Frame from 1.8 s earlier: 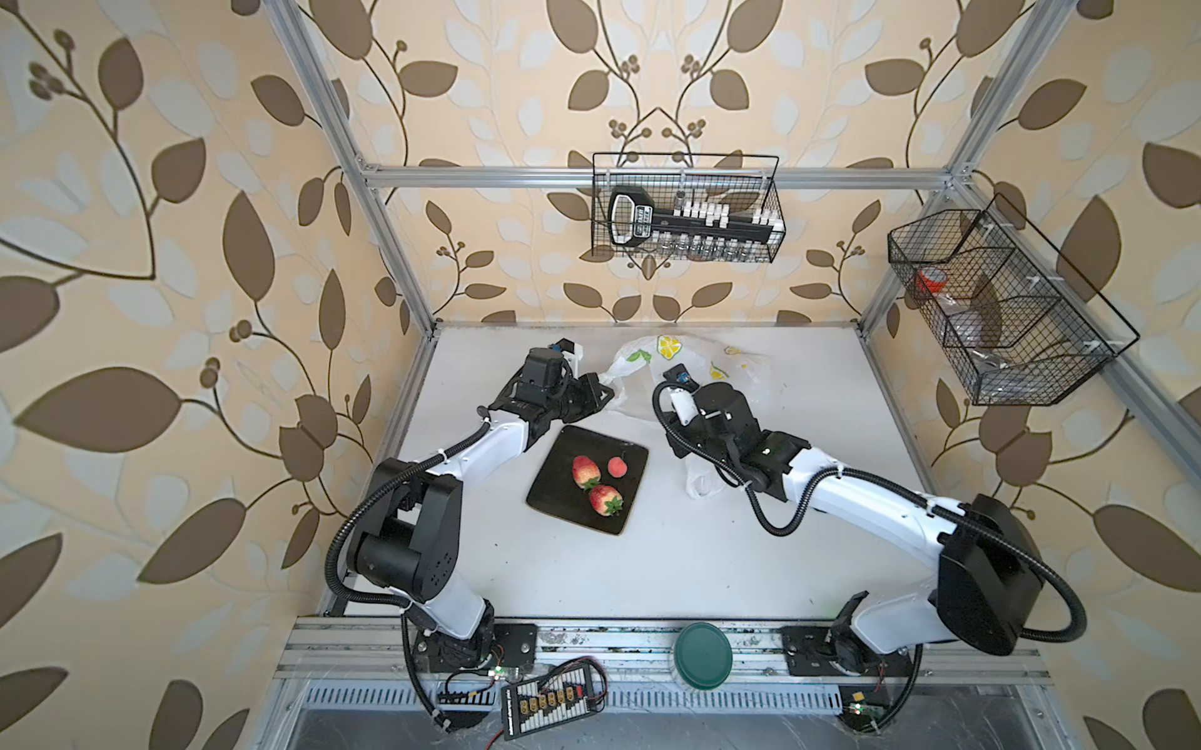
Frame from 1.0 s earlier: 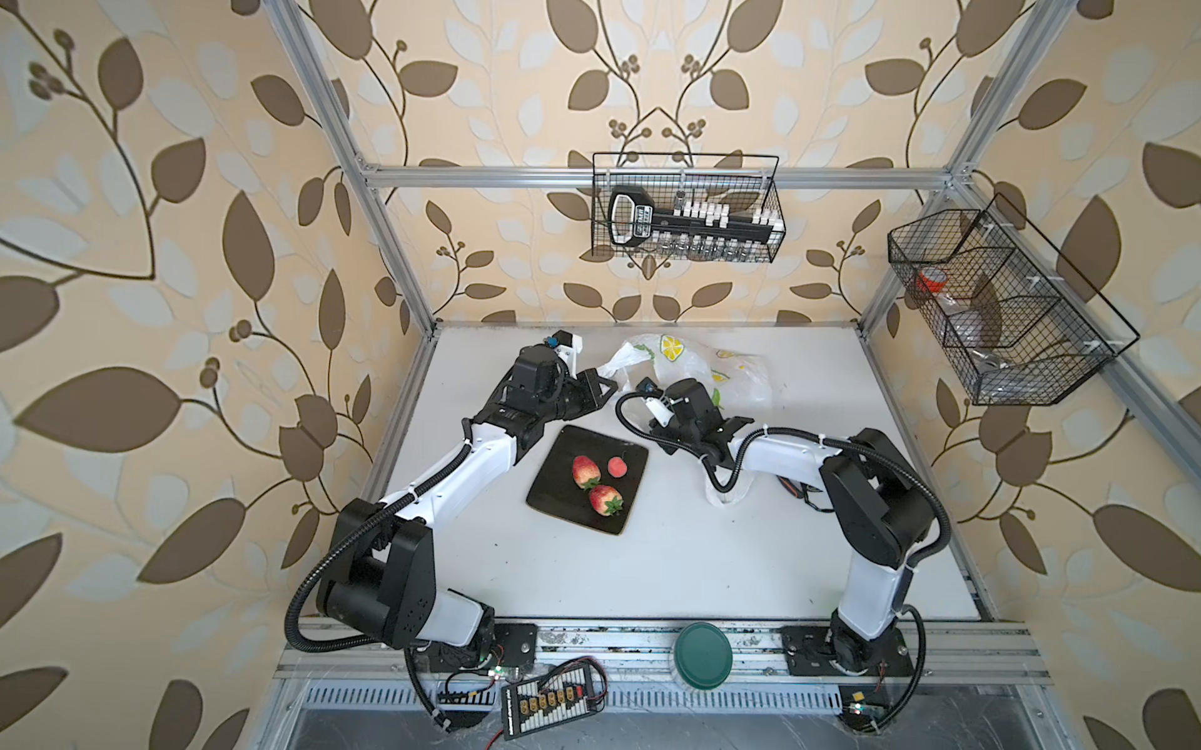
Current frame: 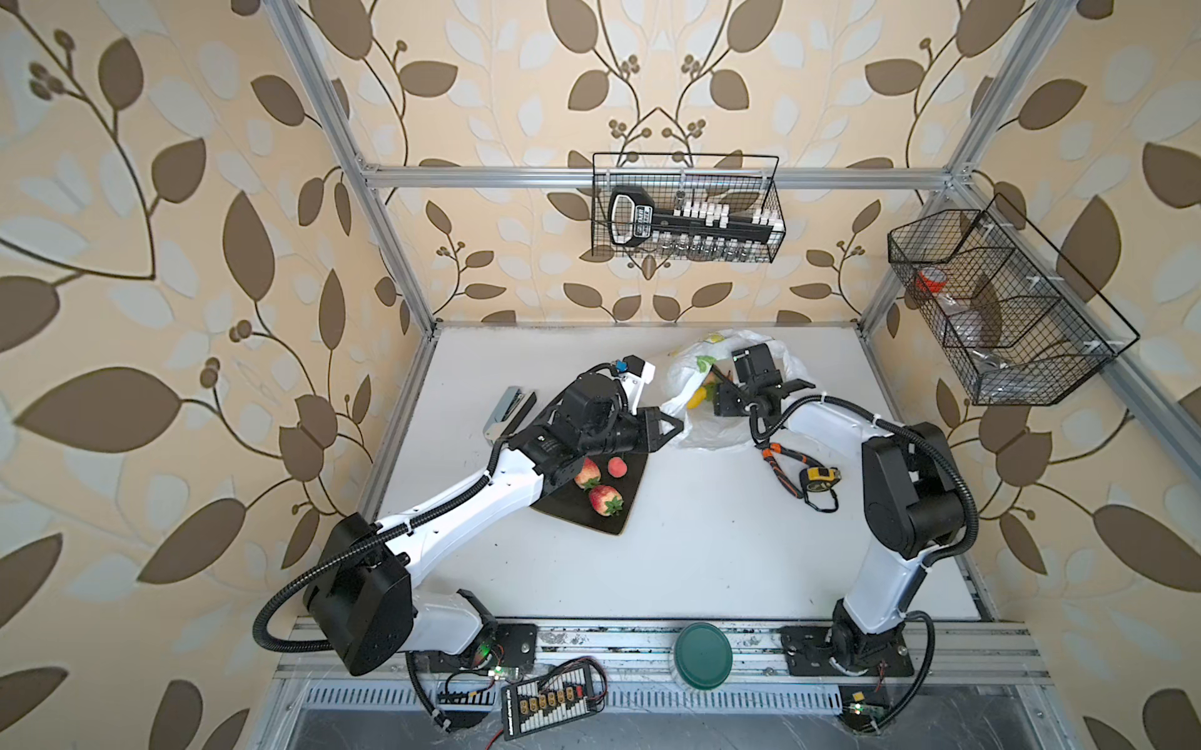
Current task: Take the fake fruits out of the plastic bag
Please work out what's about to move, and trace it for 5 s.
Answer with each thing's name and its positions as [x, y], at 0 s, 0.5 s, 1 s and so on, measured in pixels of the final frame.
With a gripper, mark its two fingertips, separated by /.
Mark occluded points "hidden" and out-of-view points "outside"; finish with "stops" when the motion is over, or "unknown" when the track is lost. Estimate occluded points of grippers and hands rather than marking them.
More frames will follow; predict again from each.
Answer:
white plastic bag with lemon print: [728, 388] [728, 396] [726, 397] [726, 397] [723, 405] [715, 399] stops
yellow lemon with green leaves: [698, 394] hidden hidden hidden [700, 412] [704, 437] [708, 438] [717, 431] [659, 422] [561, 497] hidden
robot's left gripper: [680, 424]/[681, 424] [679, 444]/[680, 444] [682, 447]/[683, 447] [681, 446]/[682, 446] [666, 436]/[667, 436] [653, 409]/[654, 409] [649, 408]/[652, 407] [631, 411]/[660, 406] [551, 406]/[585, 398] [428, 432]/[465, 405] [406, 454]/[443, 425]
robot's right gripper: [716, 399]/[746, 398] [703, 389]/[729, 408] [687, 387]/[707, 410] [685, 391]/[696, 405] [690, 405]/[703, 416] [691, 433]/[706, 437] [695, 445]/[708, 442] [702, 444]/[713, 436] [647, 439]/[658, 424] [559, 512]/[573, 494] [546, 500]/[563, 483]

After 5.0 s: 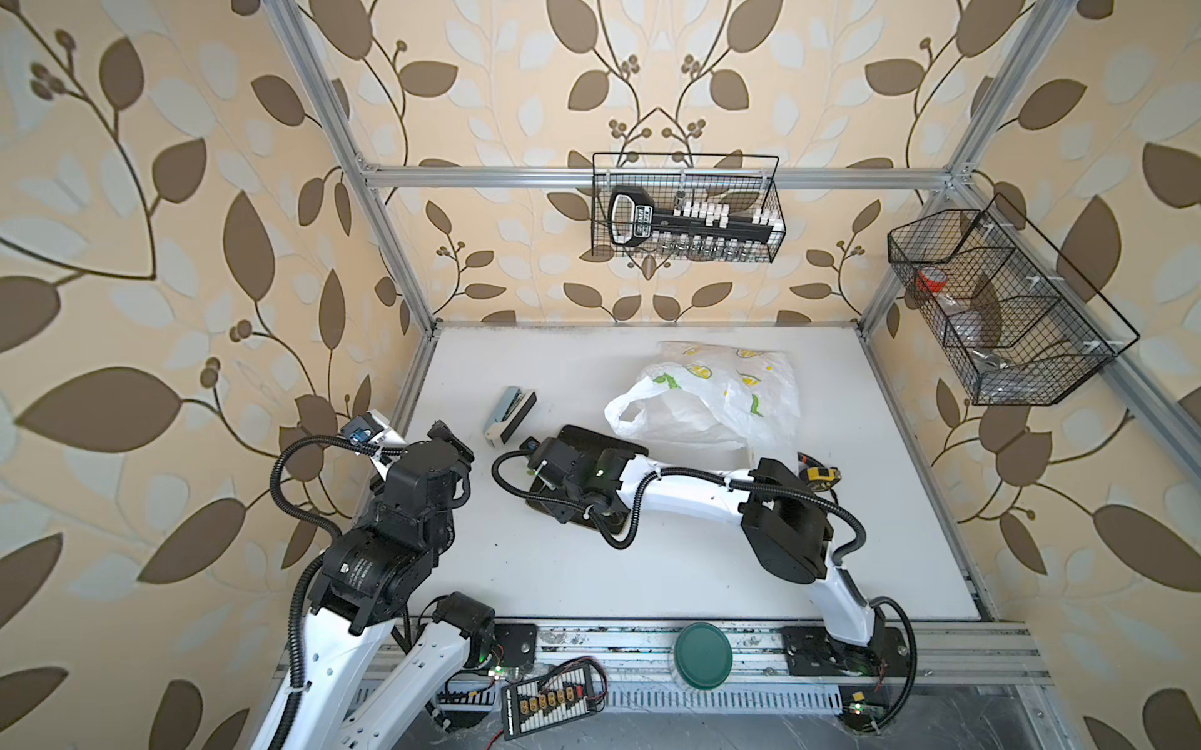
robot's left gripper: [406, 454]/[443, 425] [402, 459]/[441, 430] [460, 431]/[498, 413] [578, 419]/[608, 420] [618, 420]/[632, 421] [633, 406]/[634, 406] [634, 402]/[635, 402] [632, 401]/[634, 401] [632, 403]/[634, 403] [641, 408]/[642, 408] [667, 420]/[669, 420]
robot's right gripper: [546, 500]/[563, 483] [543, 507]/[568, 480] [565, 463]/[594, 439] [693, 445]/[725, 442] [707, 459]/[732, 456] [689, 442]/[704, 424] [682, 428]/[691, 410] [680, 421]/[686, 406] [686, 416]/[693, 402] [718, 415]/[742, 398] [730, 398]/[762, 408]

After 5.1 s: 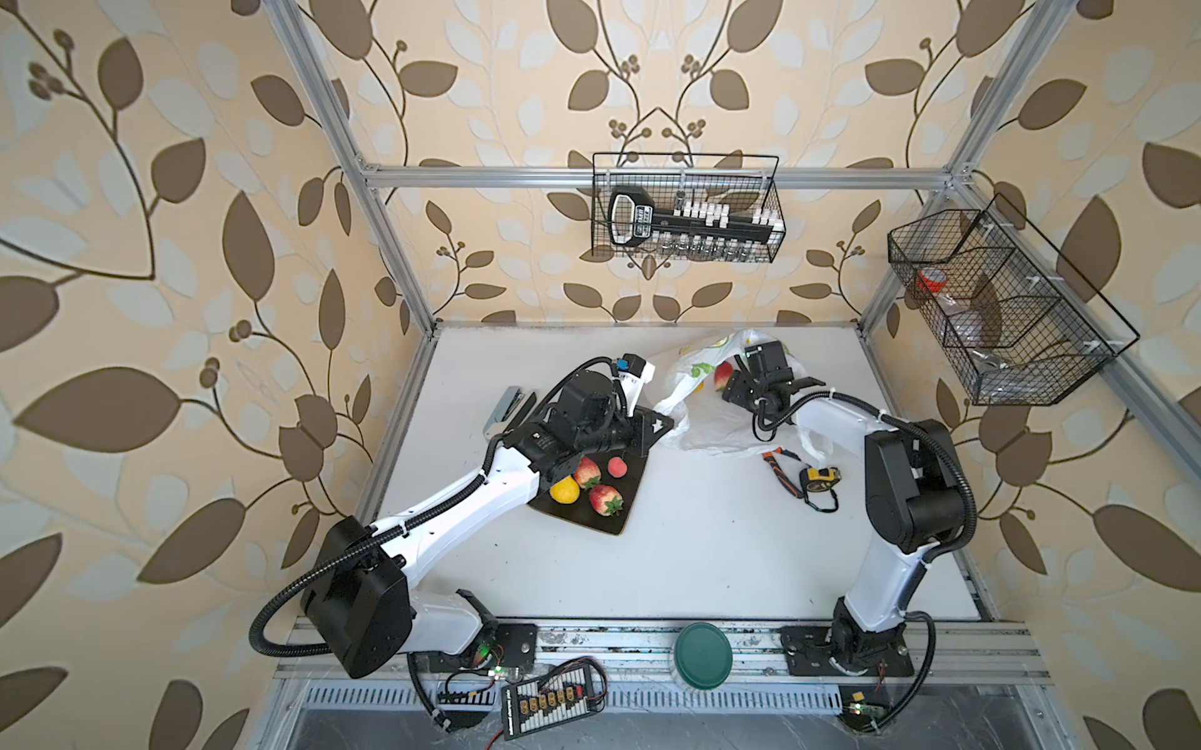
red apple: hidden hidden hidden [749, 397] [745, 412] [736, 430] [727, 431] [718, 433] [686, 435] [639, 439] [591, 442]
robot's left gripper: [670, 422]/[671, 422] [678, 429]/[679, 430] [677, 432]/[678, 432] [674, 428]/[675, 429] [666, 427]/[667, 427] [670, 418]/[672, 418] [665, 373]/[666, 373] [672, 364]/[673, 364] [651, 397]/[675, 394] [612, 396]/[649, 395] [500, 411]/[546, 393]
robot's right gripper: [730, 388]/[762, 403] [741, 378]/[768, 402] [741, 378]/[766, 399] [744, 383]/[764, 398] [732, 396]/[749, 407] [712, 428]/[728, 434] [699, 445]/[714, 445] [697, 440]/[709, 434] [689, 428]/[699, 418] [671, 432]/[679, 421] [577, 443]/[588, 430]

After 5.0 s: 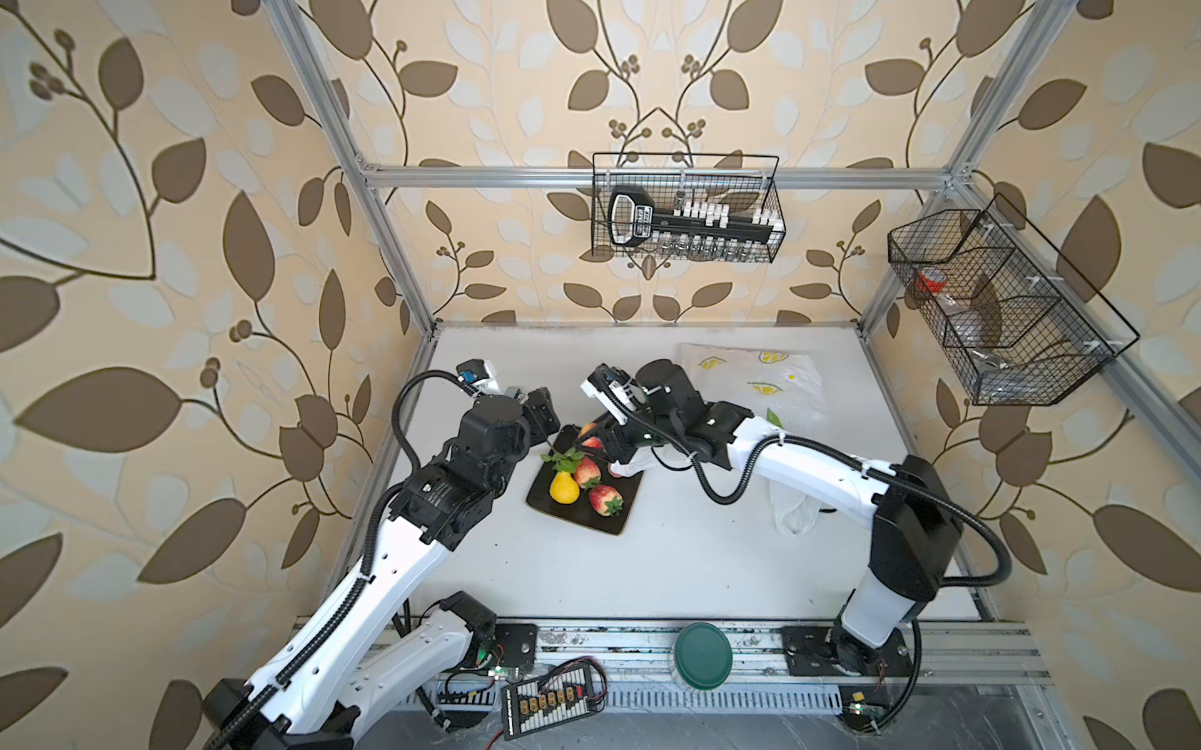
robot's left gripper: [500, 411]/[546, 393] [472, 438]/[519, 417] [479, 442]/[527, 423] [490, 437]/[537, 420] [534, 424]/[579, 424] [604, 456]/[633, 470] [629, 468]/[638, 473] [651, 445]/[652, 446] [660, 430]/[661, 430] stops
robot's right gripper: [577, 443]/[588, 430] [560, 422]/[576, 414] [569, 438]/[586, 430] [563, 436]/[589, 424] [604, 377]/[630, 367] [675, 403]/[704, 396] [696, 417]/[725, 412] [711, 453]/[735, 446] [705, 456]/[717, 437] [707, 436]/[714, 421] [726, 424]/[750, 405]

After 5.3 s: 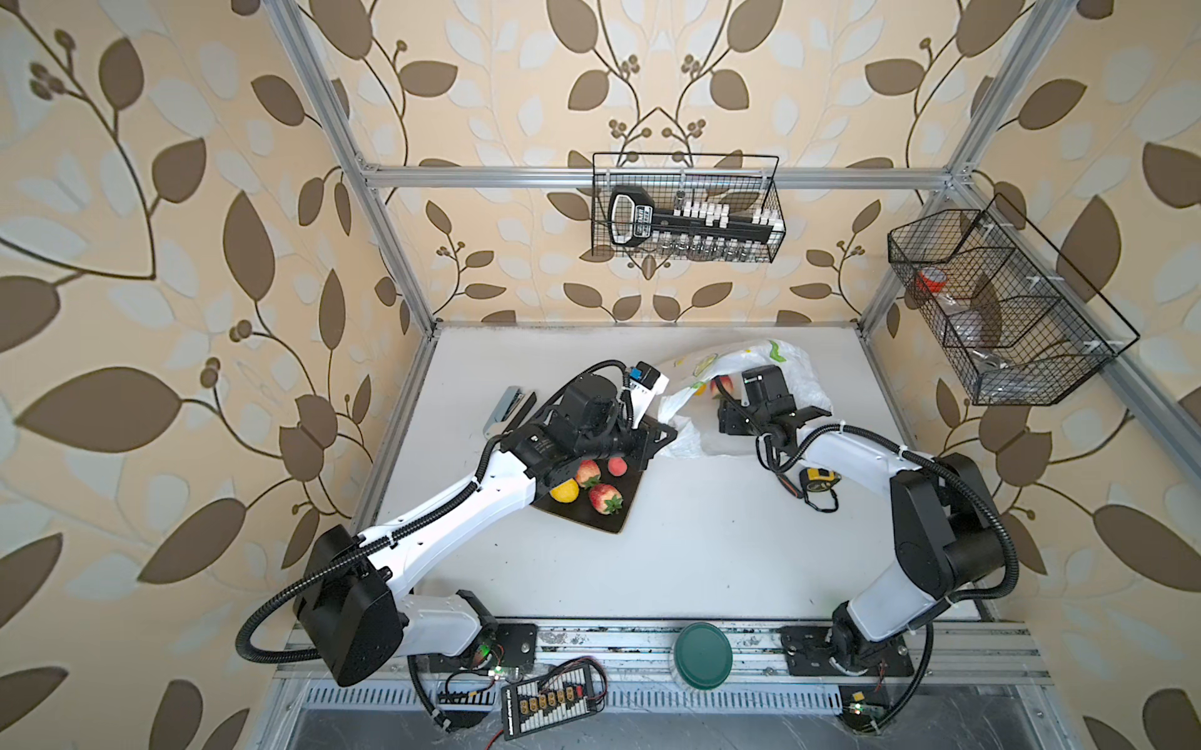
white plastic bag with lemon print: [741, 399] [734, 397] [728, 396] [727, 393] [727, 391] [728, 388] [729, 375] stops
large red strawberry: [724, 384] hidden hidden hidden hidden [719, 405] [727, 407] [719, 418] [689, 446] [644, 484] [623, 476]
robot's left gripper: [674, 434]/[676, 434] [683, 443]/[684, 444] [679, 451]/[680, 452] [677, 458]/[678, 458] [672, 452]/[673, 453] [656, 433]/[657, 434] [661, 416]/[663, 417] [661, 398]/[662, 398] [633, 414]/[662, 423] [570, 397]/[611, 398] [540, 410]/[582, 404]
robot's right gripper: [719, 413]/[749, 414] [696, 379]/[718, 398] [698, 379]/[726, 391] [682, 380]/[706, 385] [688, 380]/[701, 383] [707, 407]/[718, 410] [726, 426]/[737, 429] [724, 428]/[734, 429] [700, 456]/[711, 453] [653, 499]/[663, 491] [636, 495]/[647, 488]

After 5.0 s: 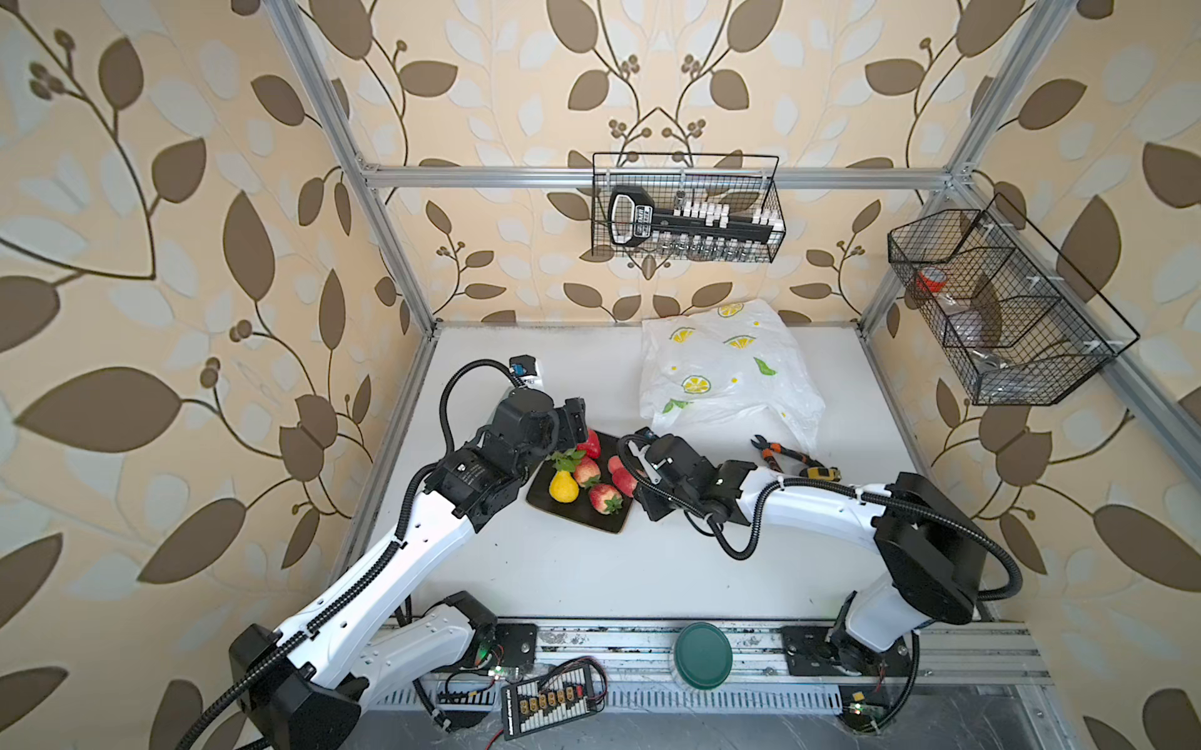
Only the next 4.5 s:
robot's left gripper: [540, 410]/[582, 404] [533, 418]/[575, 412] [540, 417]/[581, 412] [614, 446]/[653, 457] [651, 451]/[672, 461] [667, 436]/[668, 437] [678, 420]/[679, 421] [680, 424]/[681, 425] [680, 419]/[681, 420] [682, 431]/[683, 432]
robot's right gripper: [636, 495]/[647, 488] [620, 492]/[637, 482] [620, 479]/[648, 462] [705, 462]/[738, 458] [728, 470]/[760, 472] [732, 466]/[758, 470] [718, 428]/[724, 439] [705, 413]/[705, 423] [705, 413]/[704, 421] [702, 395]/[701, 405]

